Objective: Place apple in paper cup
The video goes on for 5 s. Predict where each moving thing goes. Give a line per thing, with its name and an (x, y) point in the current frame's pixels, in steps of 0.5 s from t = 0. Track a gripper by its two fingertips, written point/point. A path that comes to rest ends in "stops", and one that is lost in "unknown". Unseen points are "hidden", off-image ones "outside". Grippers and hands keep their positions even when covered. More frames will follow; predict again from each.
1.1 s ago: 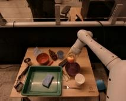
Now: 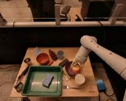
red-yellow apple: (76, 69) (79, 72) (80, 74) (81, 74) (80, 75) (80, 76) (80, 79) stops
robot's right gripper: (75, 69)/(74, 69) (78, 73)/(77, 73) (79, 74)/(78, 74) (82, 76)/(76, 73) (86, 77)/(72, 72) stops

